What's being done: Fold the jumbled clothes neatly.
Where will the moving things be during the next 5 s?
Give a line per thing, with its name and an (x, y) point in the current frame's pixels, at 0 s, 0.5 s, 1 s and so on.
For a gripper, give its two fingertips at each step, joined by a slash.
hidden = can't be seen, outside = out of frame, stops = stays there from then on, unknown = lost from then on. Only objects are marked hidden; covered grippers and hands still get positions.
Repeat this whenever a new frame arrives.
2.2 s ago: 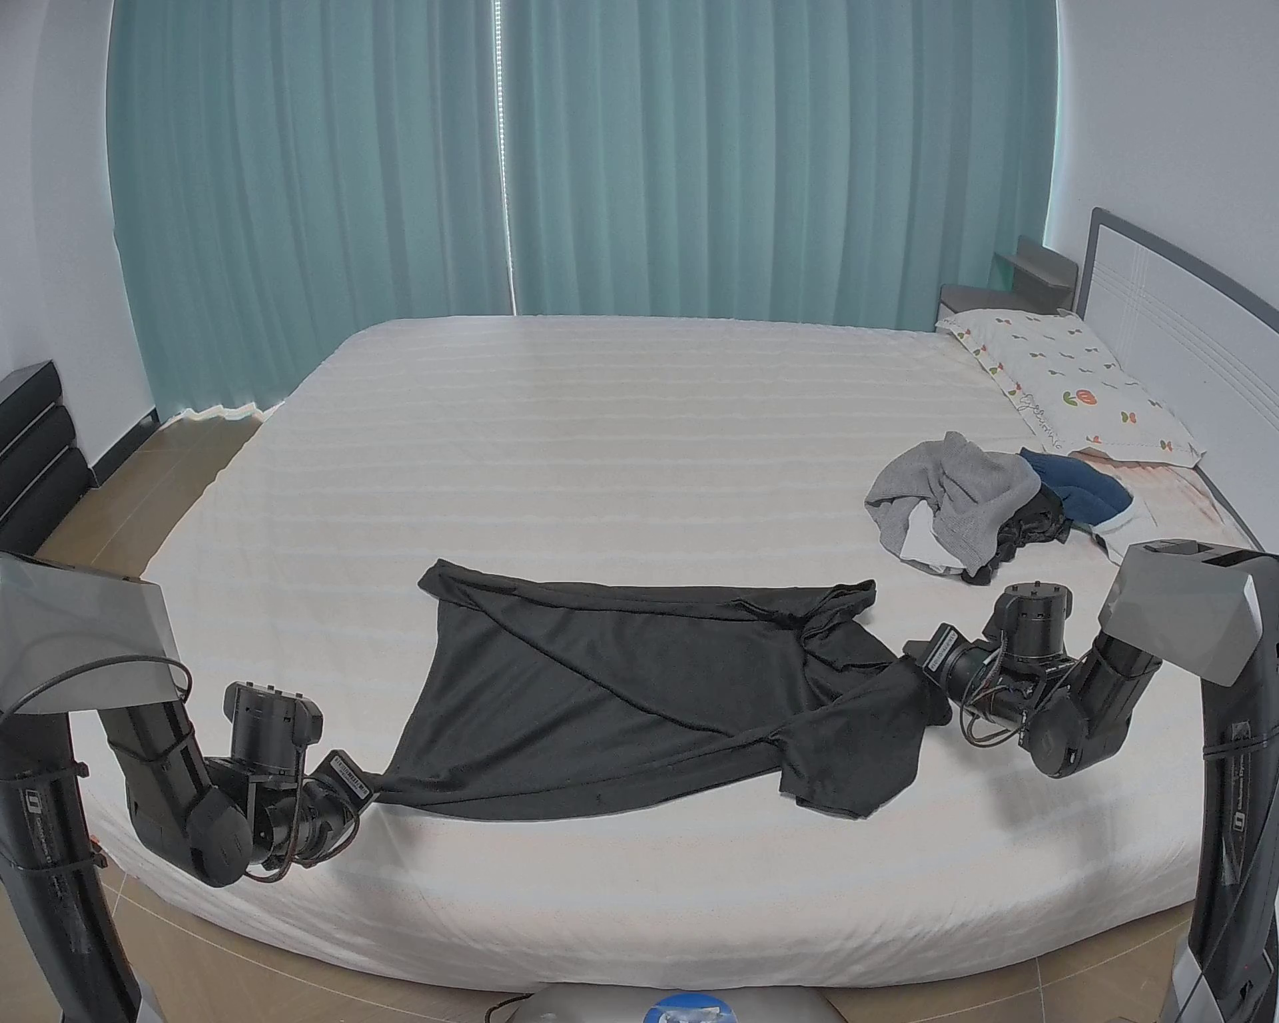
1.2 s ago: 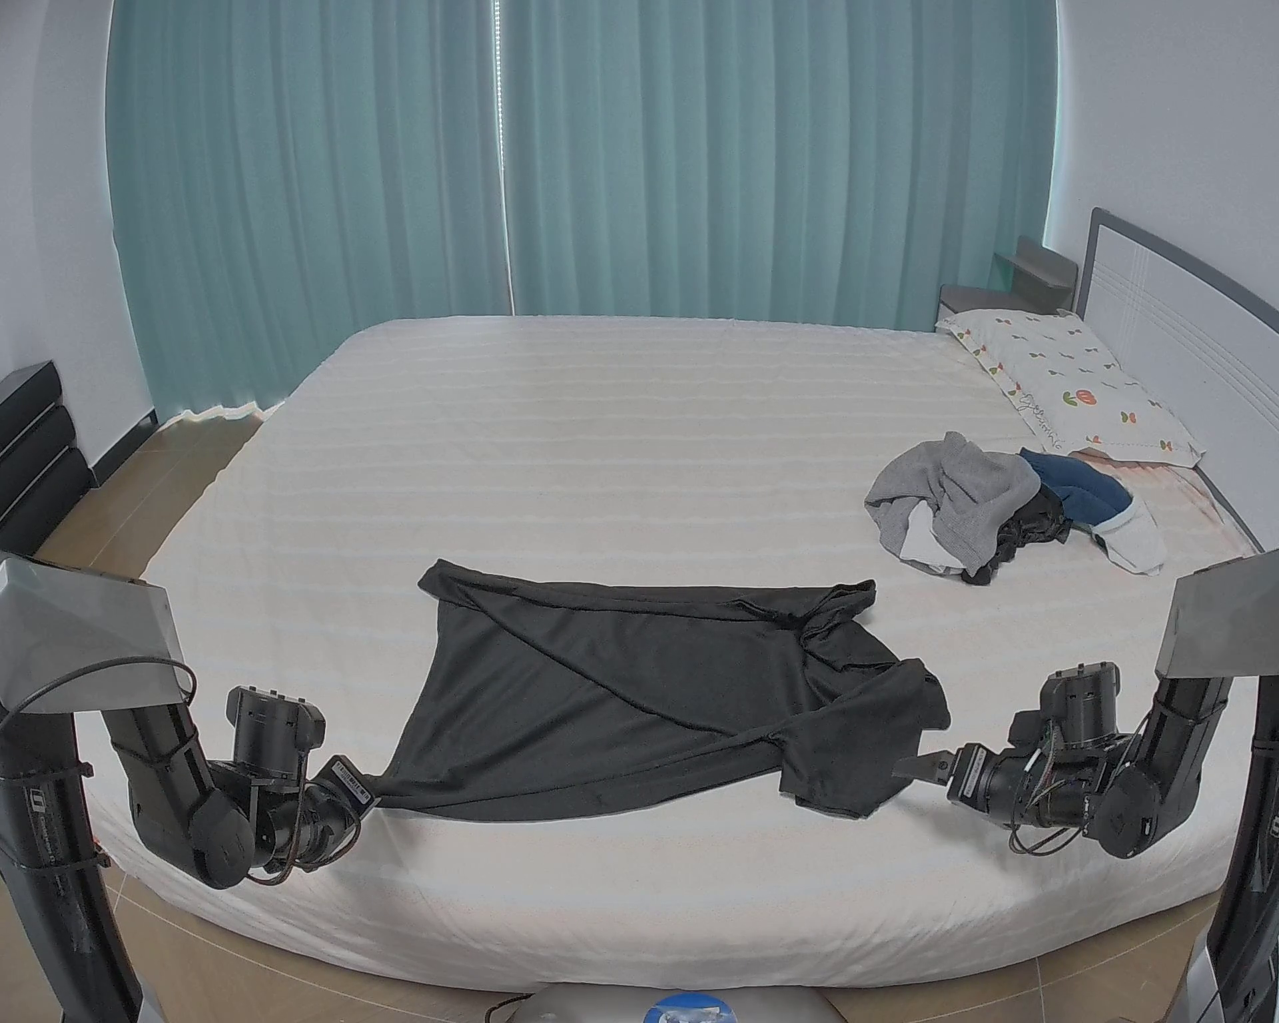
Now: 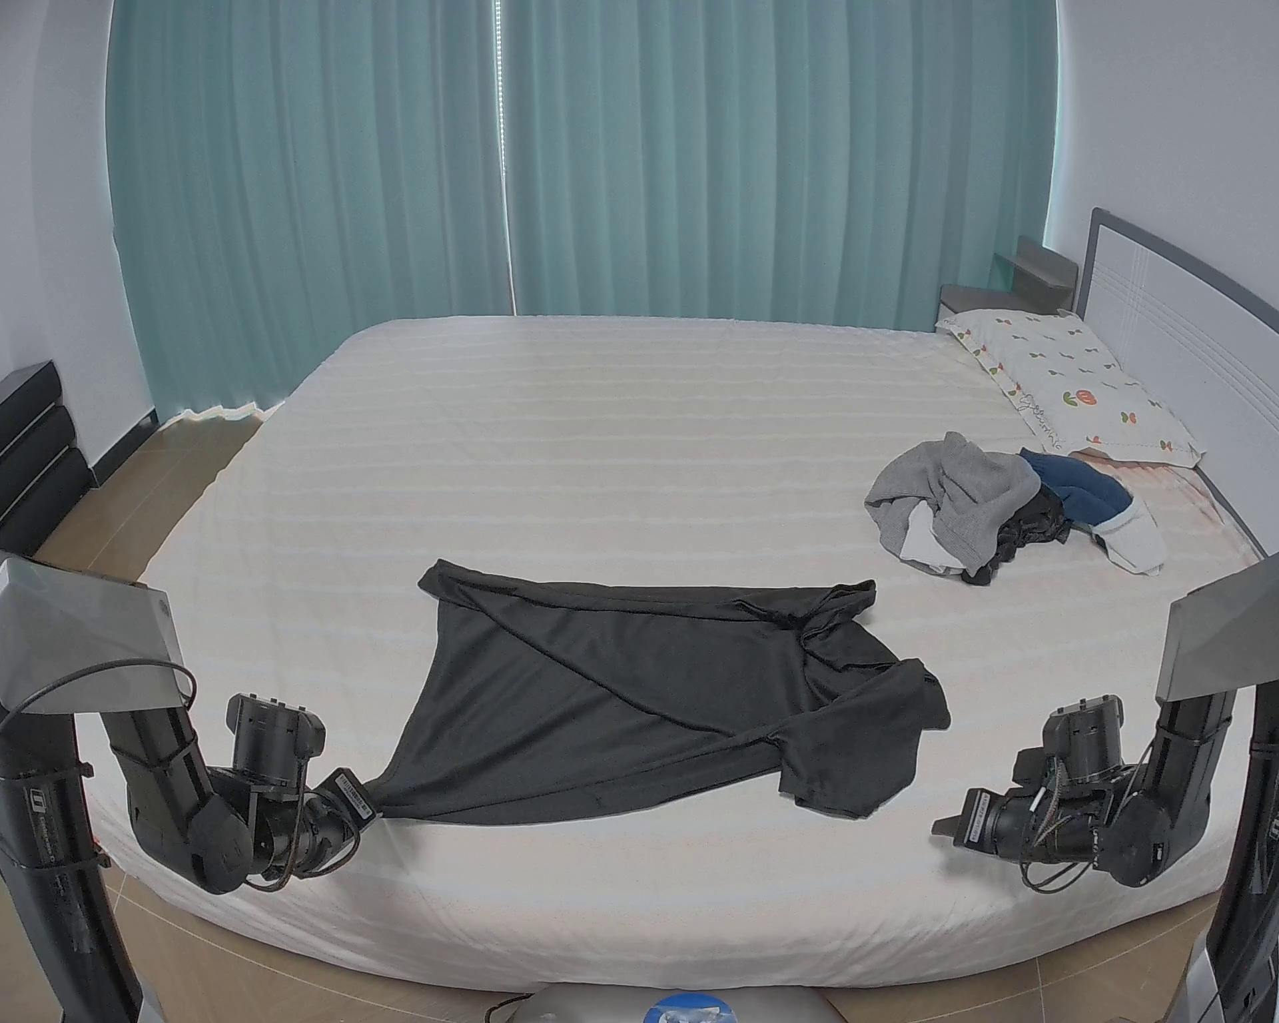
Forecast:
black T-shirt: (653, 697) (649, 699) (649, 699) (650, 716) (651, 732) (650, 752) (651, 762) (652, 763) (655, 764) (671, 765) (679, 771)
robot's left gripper: (359, 822)/(363, 819) (353, 833)/(357, 830) (357, 836)/(360, 834) (357, 839)/(361, 837) (333, 840)/(338, 838) (310, 893)/(315, 892) (317, 927)/(336, 926) (292, 894)/(375, 882) (290, 850)/(363, 822) (289, 846)/(359, 815) (297, 843)/(364, 806)
robot's right gripper: (939, 820)/(942, 822) (916, 792)/(960, 806) (862, 754)/(928, 773) (891, 765)/(895, 766) (936, 827)/(939, 828) (969, 886)/(973, 886) (956, 899)/(983, 898) (929, 799)/(992, 821) (916, 773)/(961, 824) (913, 774)/(958, 825) (912, 746)/(955, 802)

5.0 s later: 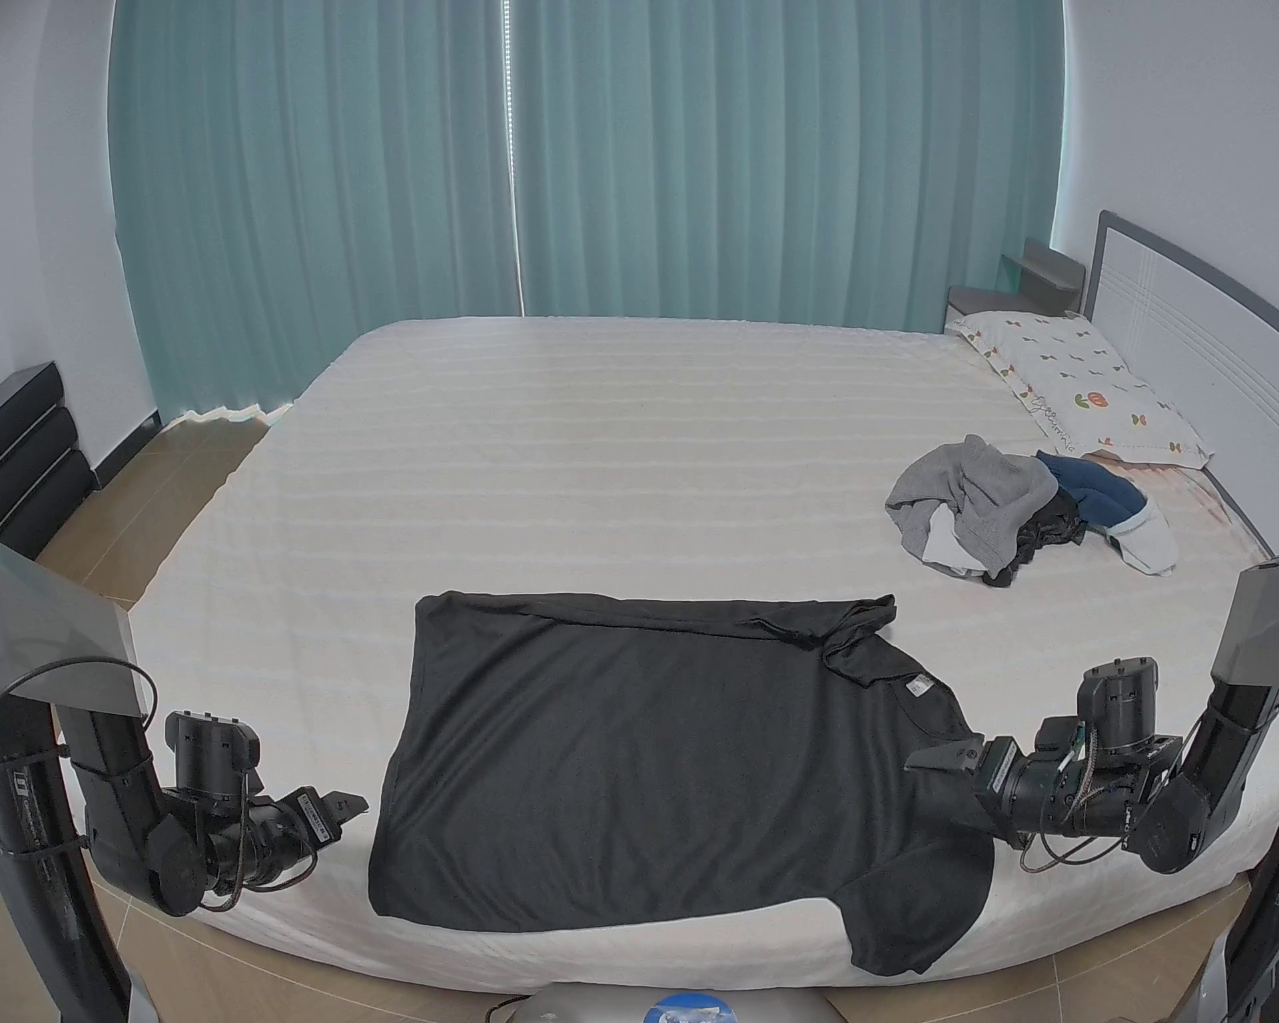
robot's left gripper: (297, 843)/(364, 806) (321, 845)/(382, 800) stops
robot's right gripper: (912, 746)/(955, 802) (855, 664)/(906, 718) (825, 607)/(890, 643) (828, 604)/(875, 627) (850, 549)/(853, 551) (826, 590)/(874, 610) (829, 620)/(902, 632) (833, 676)/(908, 682) (821, 697)/(898, 703) (812, 687)/(887, 697) (868, 668)/(872, 669)

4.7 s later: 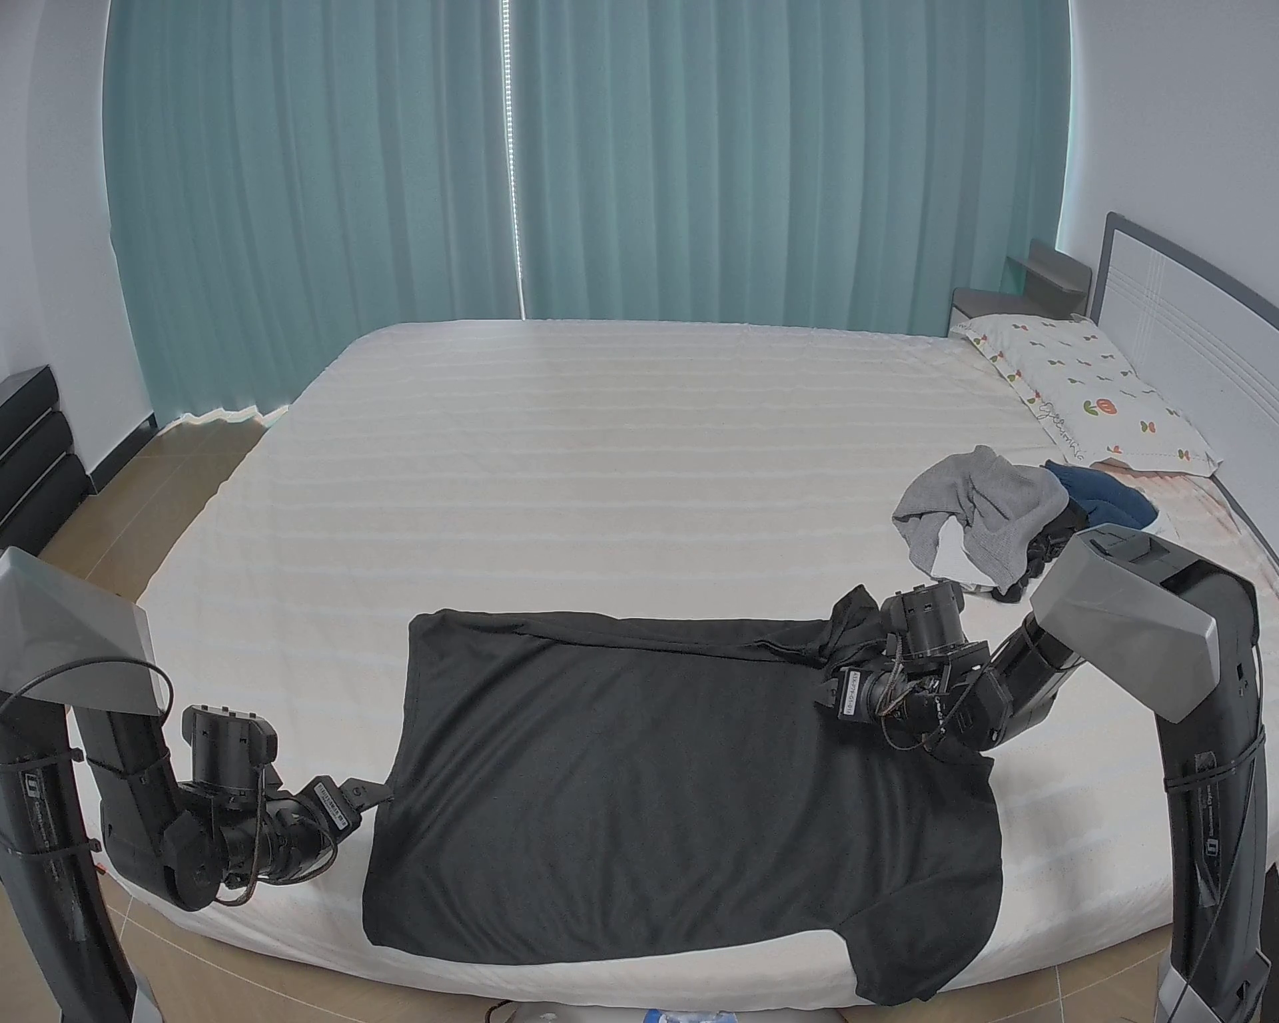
robot's left gripper: (330, 844)/(388, 795) (330, 844)/(388, 795) (329, 845)/(388, 796) (329, 845)/(388, 797) (330, 845)/(389, 798) (330, 846)/(389, 798) (330, 846)/(389, 798) (330, 845)/(389, 798) (332, 835)/(386, 781) (347, 707)/(395, 644) (392, 615)/(439, 556)
robot's right gripper: (826, 684)/(879, 692) (883, 645)/(887, 646) (926, 619)/(929, 621) (910, 594)/(964, 637) (869, 550)/(928, 597) (807, 608)/(871, 648) (810, 567)/(870, 605) (847, 527)/(900, 568) (865, 573)/(918, 619) (893, 576)/(941, 632) (900, 586)/(948, 644)

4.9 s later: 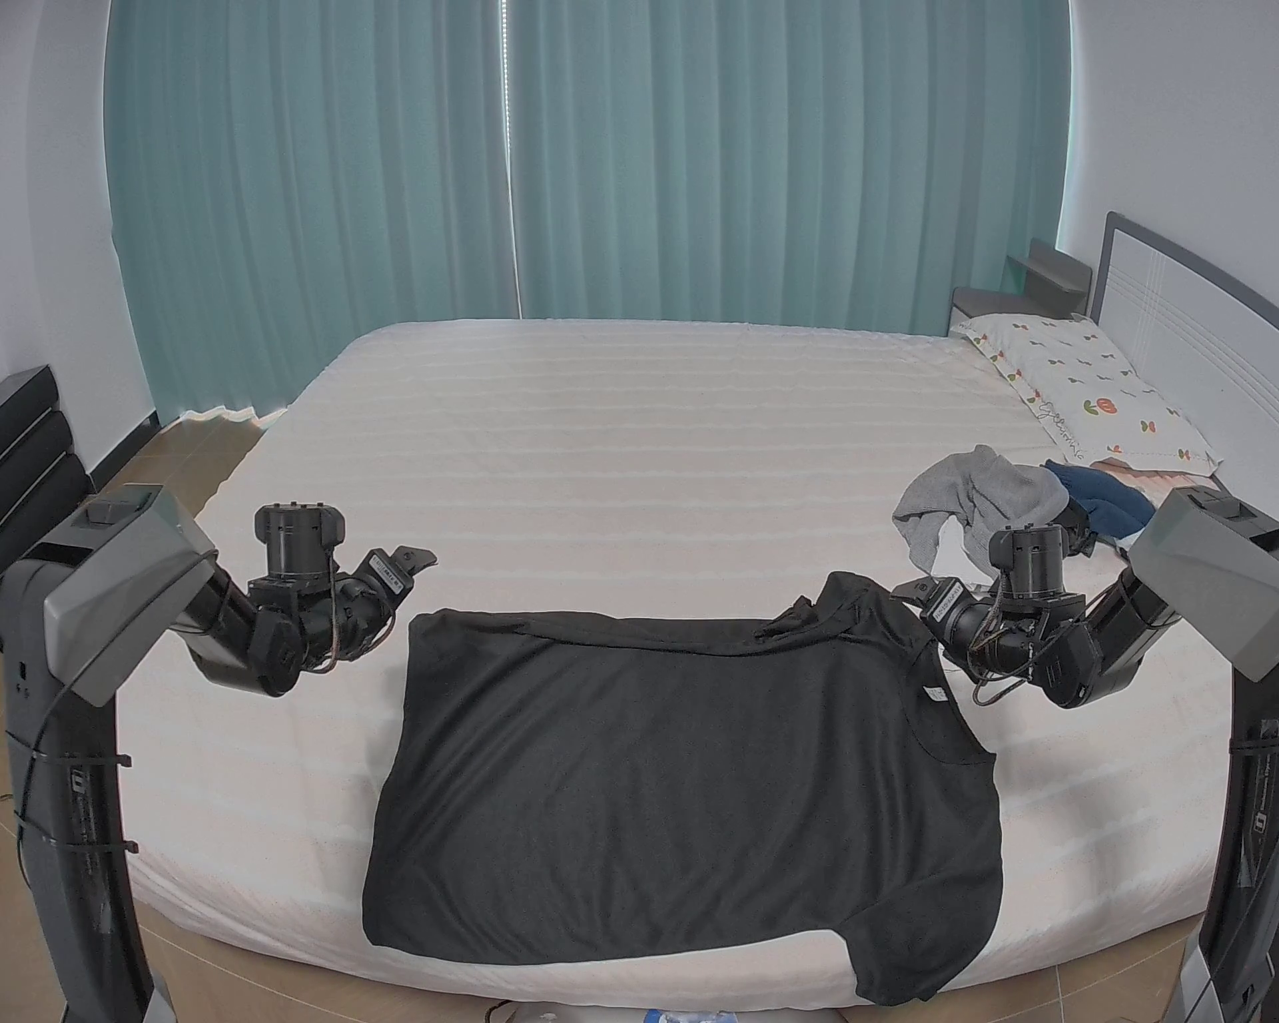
black T-shirt: (687, 787) (687, 787) (687, 787) (687, 787) (688, 784) (689, 777) (690, 768) (691, 768) (693, 760) stops
robot's left gripper: (384, 618)/(432, 558) (405, 640)/(453, 586) (412, 638)/(446, 601) (418, 621)/(420, 618) (417, 622)/(420, 619) (414, 603)/(416, 600) (396, 588)/(398, 585) (404, 597)/(407, 594) (399, 582)/(402, 579) (406, 589)/(408, 585) (386, 627)/(429, 569)
robot's right gripper: (900, 587)/(948, 644) (912, 584)/(960, 638) (908, 585)/(958, 635) (904, 597)/(957, 633) (897, 604)/(934, 624) (940, 593)/(944, 595) (956, 578)/(960, 581) (952, 594)/(955, 596) (953, 553)/(956, 556) (935, 559)/(942, 563) (918, 579)/(970, 614)

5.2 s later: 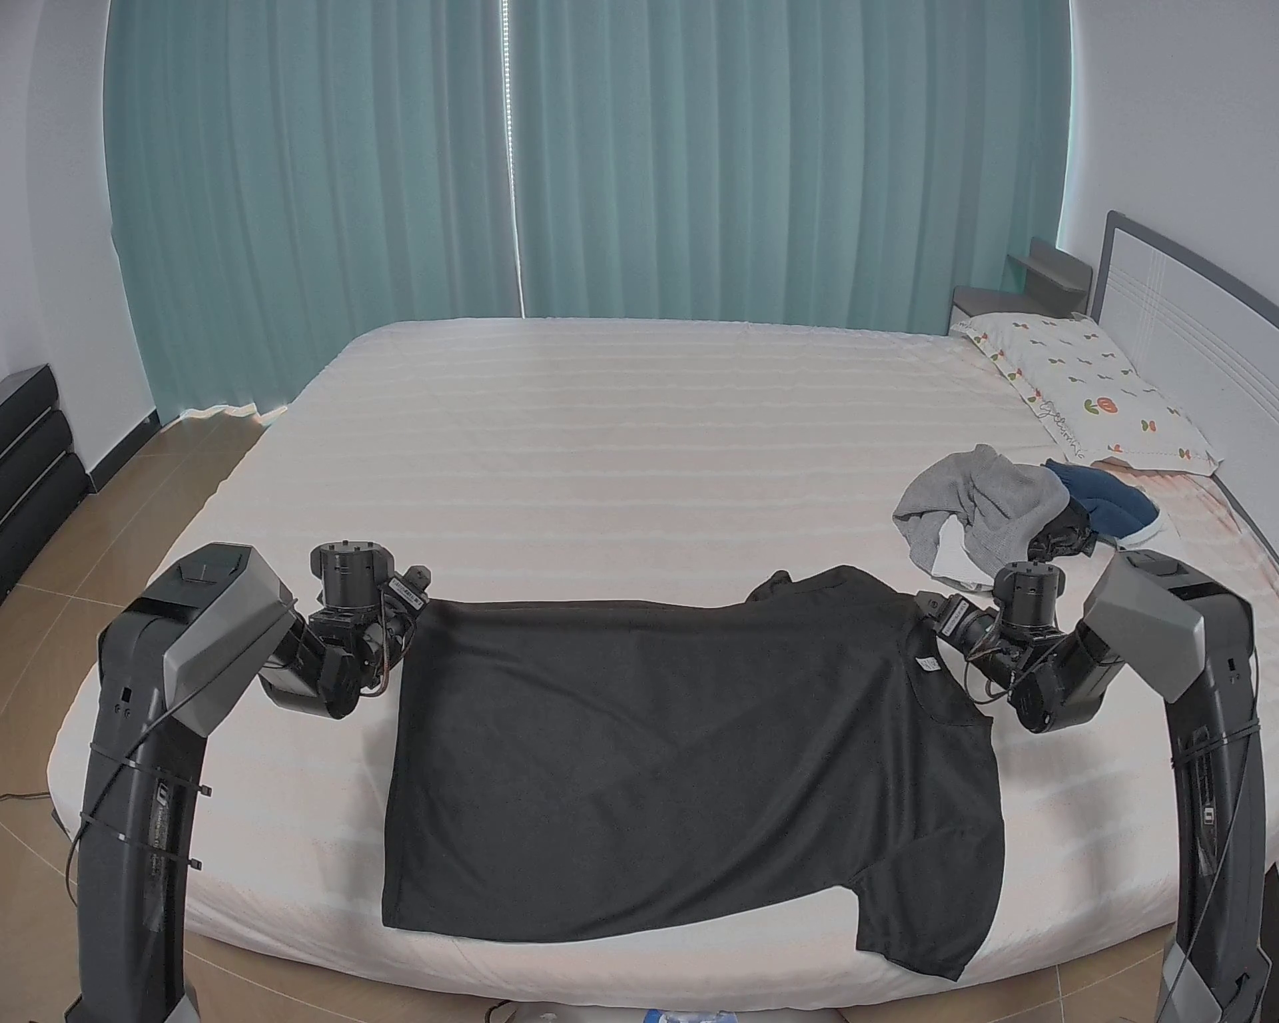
black T-shirt: (693, 757) (693, 757) (693, 748) (693, 727) (680, 718) (651, 723) (641, 707) (642, 692) stops
robot's left gripper: (379, 635)/(424, 576) (375, 668)/(428, 605) (400, 818)/(461, 752) (411, 838)/(469, 772) (413, 842)/(471, 775) (405, 842)/(468, 779) (390, 850)/(453, 789) (346, 849)/(412, 799) (348, 835)/(412, 784) (358, 824)/(405, 789) (352, 810)/(355, 807)
robot's right gripper: (927, 591)/(978, 630) (949, 654)/(996, 705) (952, 725)/(995, 773) (945, 757)/(990, 804) (941, 765)/(987, 810) (934, 776)/(982, 820) (929, 783)/(978, 825) (922, 791)/(972, 831) (922, 792)/(972, 832) (921, 792)/(972, 833) (894, 786)/(946, 824)

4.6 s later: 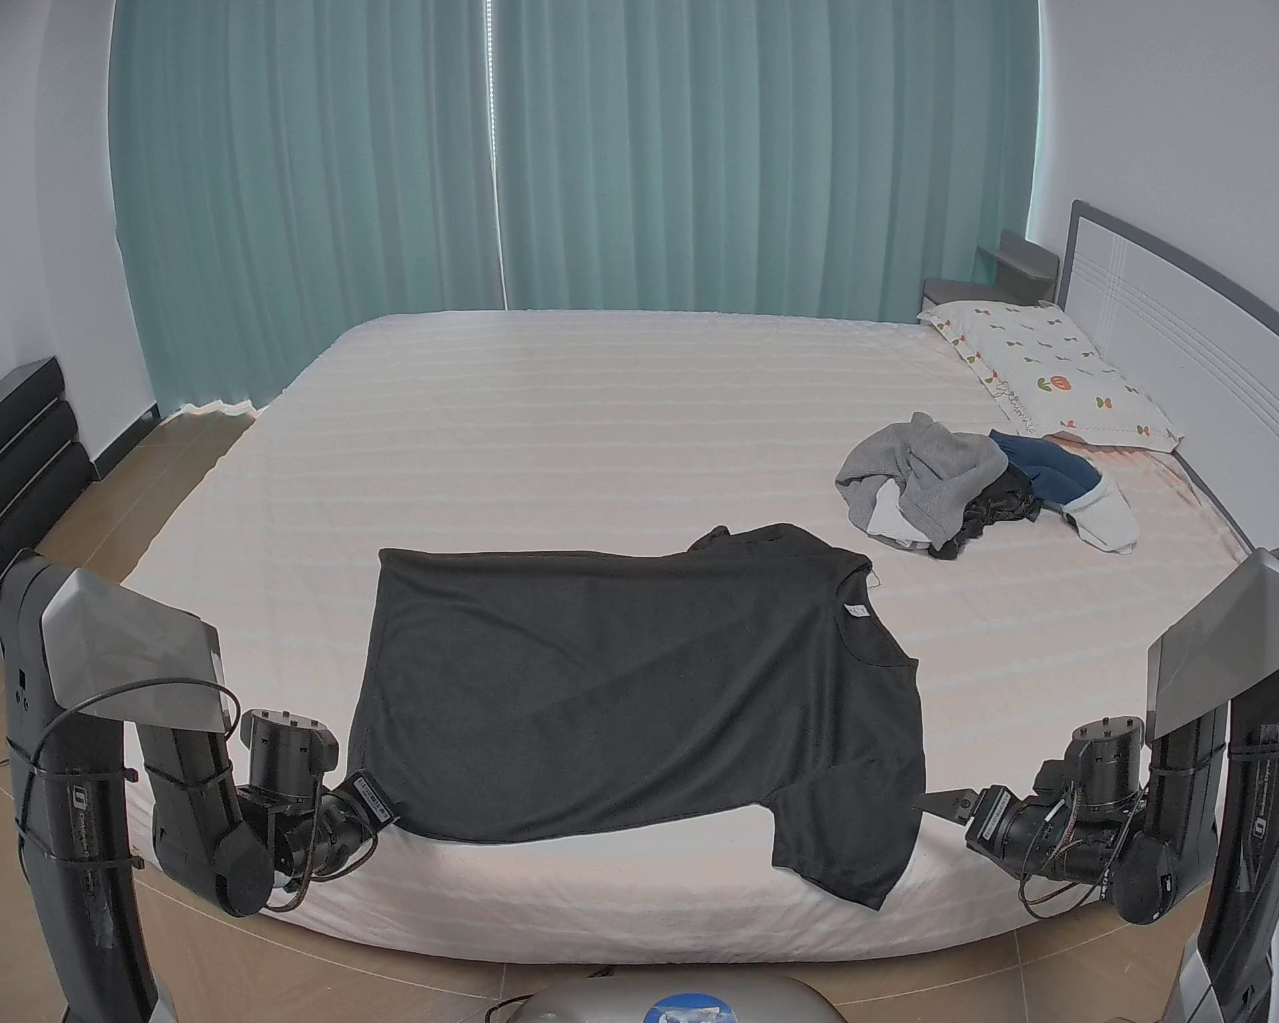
black T-shirt: (642, 691) (639, 690) (637, 689) (639, 691) (646, 701) (632, 710) stops
robot's left gripper: (369, 817)/(390, 802) (348, 810)/(352, 807) (347, 810)/(350, 807) (347, 809)/(350, 806) (344, 817)/(348, 814) (324, 842)/(328, 840) (312, 865)/(317, 864) (322, 855)/(327, 854) (335, 863)/(340, 861) (343, 854)/(347, 852) (344, 848)/(349, 846)
robot's right gripper: (920, 793)/(971, 834) (886, 782)/(939, 820) (879, 784)/(918, 810) (925, 822)/(928, 824) (964, 838)/(968, 839) (970, 841)/(973, 842) (975, 864)/(978, 864) (921, 825)/(963, 832) (872, 782)/(930, 797) (892, 723)/(895, 725) (862, 700)/(901, 714)

